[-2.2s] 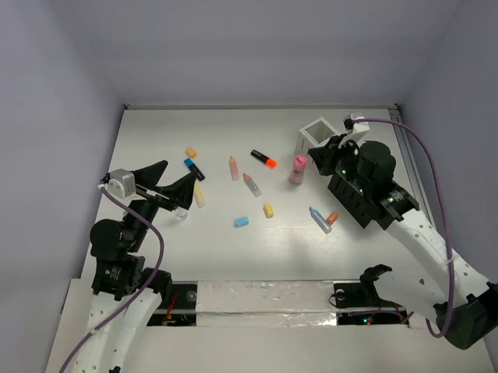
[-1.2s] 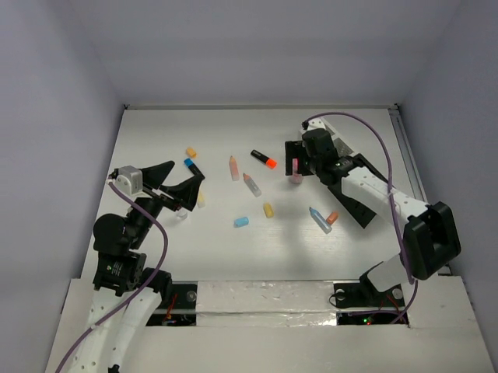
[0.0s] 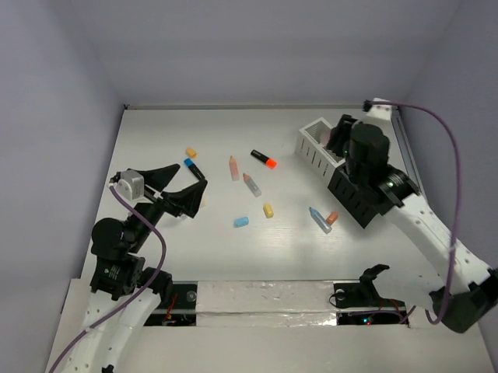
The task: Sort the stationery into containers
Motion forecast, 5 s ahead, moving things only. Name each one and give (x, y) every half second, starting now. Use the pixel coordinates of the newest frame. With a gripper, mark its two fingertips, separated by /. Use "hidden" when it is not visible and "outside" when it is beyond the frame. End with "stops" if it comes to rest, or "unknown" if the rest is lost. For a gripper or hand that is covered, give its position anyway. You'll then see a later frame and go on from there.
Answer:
pink-capped bottle: (328, 138) hidden hidden hidden hidden hidden (378, 193) (378, 193) (378, 193) hidden hidden
clear bottle with blue cap: (180, 207) (180, 207) (180, 207) (180, 207) (180, 207) (180, 207) (180, 207) (180, 207) (203, 179) hidden hidden
left gripper: (180, 166)/(207, 181) (192, 172)/(216, 194) (204, 179)/(225, 206) (203, 177)/(225, 202) (200, 175)/(223, 196) (173, 171)/(202, 182) (121, 177)/(153, 168) (126, 174)/(159, 168) (132, 172)/(165, 168) (140, 170)/(172, 168) (147, 168)/(179, 166)
right gripper: (327, 145)/(335, 152) (346, 167)/(355, 174) (364, 186)/(373, 194) (363, 186)/(375, 195) (346, 180)/(359, 191) (261, 168)/(272, 184) (183, 194)/(194, 218) (172, 196)/(184, 214) (197, 171)/(208, 185) (274, 158)/(284, 170) (354, 166)/(362, 172)

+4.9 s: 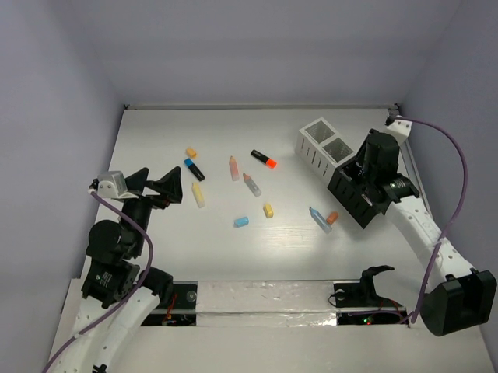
grey marker with orange tip: (252, 185) (252, 185) (252, 185) (252, 185) (252, 185) (252, 185) hidden (251, 173) (245, 166) (235, 172) (230, 172)
left gripper: (147, 168)/(179, 166) (148, 168)/(181, 166) (149, 168)/(181, 166) (149, 168)/(181, 167) (152, 168)/(184, 167) (161, 166)/(192, 168) (179, 167)/(205, 172) (195, 172)/(215, 176) (214, 177)/(228, 182) (225, 181)/(238, 186) (232, 183)/(241, 187)
right gripper: (354, 165)/(362, 171) (351, 169)/(362, 175) (345, 165)/(360, 173) (314, 155)/(327, 165) (261, 152)/(269, 160) (247, 181)/(260, 178) (248, 184)/(258, 183) (247, 173)/(256, 176) (240, 164)/(249, 171) (231, 170)/(239, 176) (226, 172)/(234, 178)

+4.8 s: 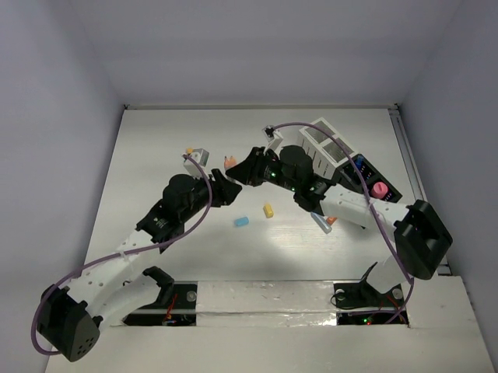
grey marker with orange tip: (230, 173) (230, 172) (225, 173) (217, 171) (212, 179) (212, 183) (212, 183) (213, 183) (211, 180) (206, 175) (200, 171)
orange marker cap: (332, 218) (332, 218) hidden (332, 218) (332, 218) (332, 218) hidden hidden hidden (261, 242) hidden
left gripper: (231, 183)/(242, 187) (233, 183)/(240, 187) (229, 185)/(234, 188) (220, 186)/(226, 189) (215, 193)/(221, 196) (214, 197)/(220, 200) (214, 197)/(220, 200) (215, 197)/(221, 200) (212, 194)/(219, 197) (209, 188)/(215, 192) (203, 184)/(209, 186)
right gripper: (226, 172)/(233, 178) (226, 172)/(234, 179) (229, 178)/(247, 192) (290, 190)/(306, 202) (318, 207)/(333, 220) (322, 212)/(338, 225) (323, 214)/(335, 224) (303, 206)/(313, 212) (258, 237)/(266, 234) (258, 248)/(267, 243) (251, 261)/(265, 255)

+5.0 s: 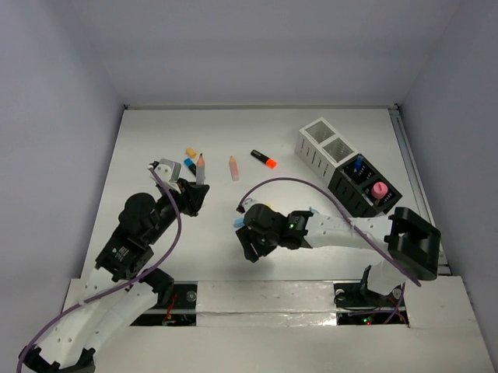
grey marker with orange tip: (200, 171) (199, 170) (200, 170) (200, 170) (201, 171) (201, 171) (201, 171) (201, 171) (201, 171) (206, 170) (216, 170)
orange marker cap: hidden hidden hidden hidden hidden hidden (258, 235) (258, 235) (259, 235) hidden (244, 159)
left gripper: (203, 184)/(209, 186) (203, 184)/(209, 186) (203, 183)/(209, 186) (203, 183)/(209, 186) (204, 184)/(210, 186) (204, 184)/(210, 186) (204, 184)/(210, 186) (204, 184)/(210, 186) (204, 184)/(210, 186) (209, 184)/(215, 186) (218, 184)/(224, 187)
right gripper: (251, 261)/(265, 255) (248, 261)/(260, 255) (249, 259)/(260, 254) (252, 250)/(263, 246) (248, 246)/(261, 242) (248, 243)/(261, 240) (248, 241)/(263, 237) (249, 239)/(264, 236) (253, 237)/(265, 236) (256, 221)/(265, 222) (241, 152)/(247, 165)

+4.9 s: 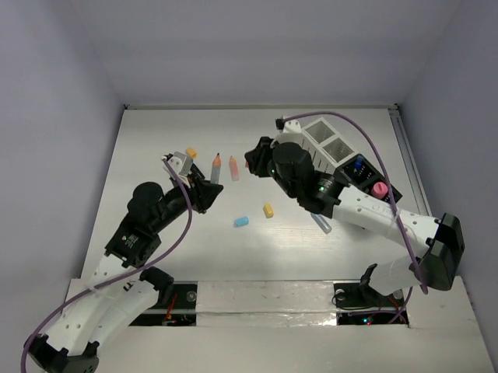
grey marker with orange tip: (216, 170) (219, 171) (217, 170) (215, 169) (213, 168) (209, 169) (210, 178) (207, 189) (207, 198) (211, 202) (245, 158)
orange marker cap: (248, 163) (227, 141) (223, 142) (218, 146) (213, 151) (210, 157) (212, 166) (206, 180) (207, 188) (211, 188) (247, 146)
left gripper: (217, 184)/(223, 187) (219, 184)/(226, 187) (218, 183)/(224, 186) (216, 182)/(222, 185) (214, 181)/(220, 184) (211, 181)/(217, 184) (211, 189)/(217, 192) (208, 202)/(215, 205) (208, 211)/(214, 214) (205, 193)/(217, 199) (201, 182)/(222, 191)
right gripper: (245, 157)/(251, 170) (224, 132)/(231, 147) (220, 134)/(227, 149) (214, 138)/(223, 152) (210, 142)/(218, 156) (207, 147)/(215, 160) (208, 157)/(217, 169) (202, 170)/(212, 182) (202, 180)/(213, 191) (206, 180)/(216, 191) (245, 136)/(253, 150)

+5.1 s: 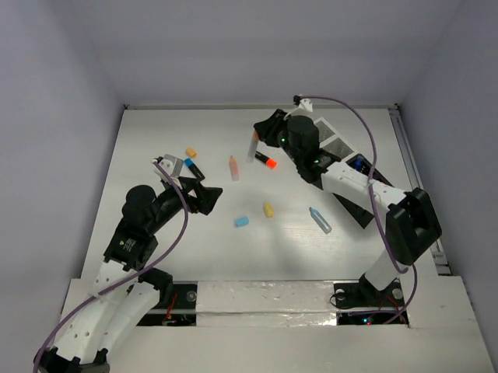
grey marker with orange tip: (253, 148) (313, 138) (338, 140) (335, 149) (334, 155) (337, 161) stops
orange marker cap: (256, 135) hidden hidden (335, 146) (336, 151) (339, 159) stops
peach-pink highlighter: (233, 168) (233, 168) (233, 168) (233, 168) (233, 168) (233, 168) (233, 168) (235, 167) (232, 155) (210, 163) (202, 173)
left gripper: (200, 180)/(223, 190) (200, 180)/(223, 190) (200, 180)/(223, 190) (199, 180)/(223, 190) (198, 180)/(218, 187) (196, 180)/(209, 183) (195, 179)/(209, 183) (195, 179)/(209, 183) (197, 177)/(215, 184) stops
right gripper: (254, 126)/(261, 140) (314, 124)/(321, 133) (337, 130)/(344, 136) (333, 136)/(345, 144) (299, 146)/(312, 154) (247, 159)/(255, 166) (230, 171)/(243, 169) (233, 171)/(243, 169) (227, 154)/(237, 161) (204, 162)/(214, 169) (195, 171)/(205, 178)

